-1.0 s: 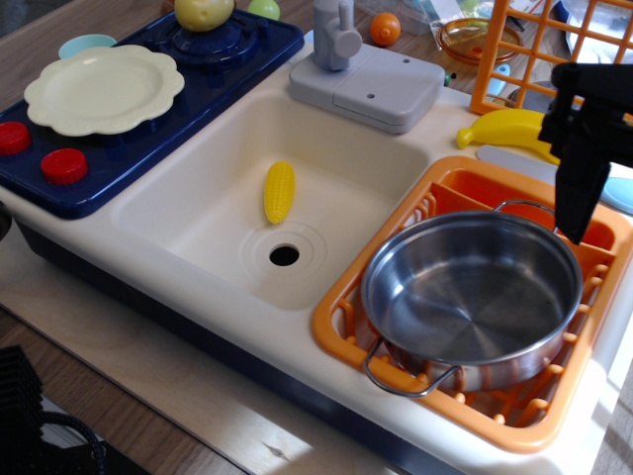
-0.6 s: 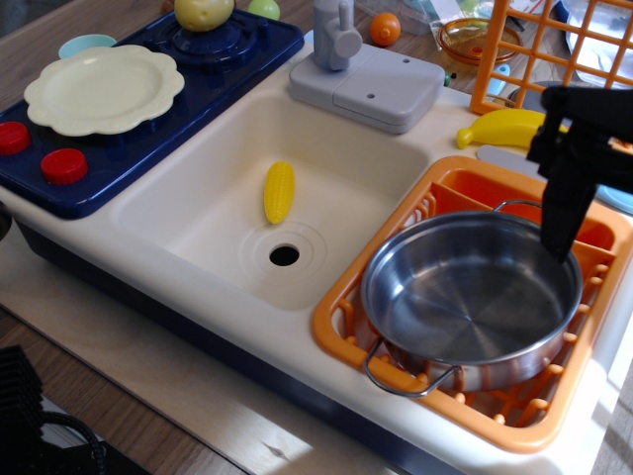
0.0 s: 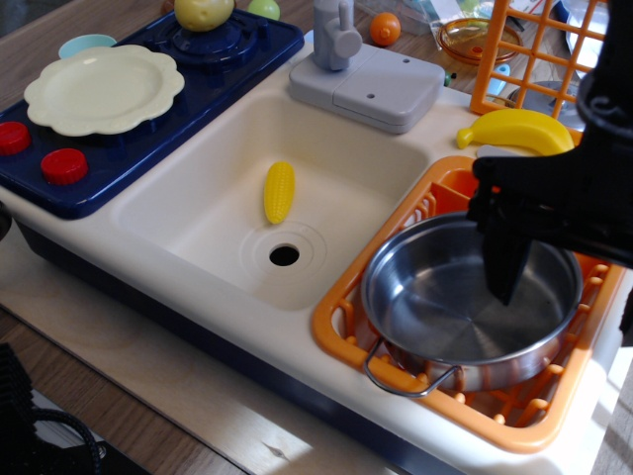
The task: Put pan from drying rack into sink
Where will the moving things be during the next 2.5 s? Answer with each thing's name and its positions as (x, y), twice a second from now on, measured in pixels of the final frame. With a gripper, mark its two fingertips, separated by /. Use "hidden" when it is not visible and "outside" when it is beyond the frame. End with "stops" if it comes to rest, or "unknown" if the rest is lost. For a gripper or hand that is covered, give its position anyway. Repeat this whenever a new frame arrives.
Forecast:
steel pan with two handles: (472, 300) (463, 291) (417, 248) (370, 205) (324, 161) (257, 185)
black robot gripper: (505, 304)/(627, 342) (505, 318)/(592, 346) (462, 270)/(526, 292) (419, 223)/(460, 239) (377, 175)/(394, 186) (299, 197)/(315, 207)

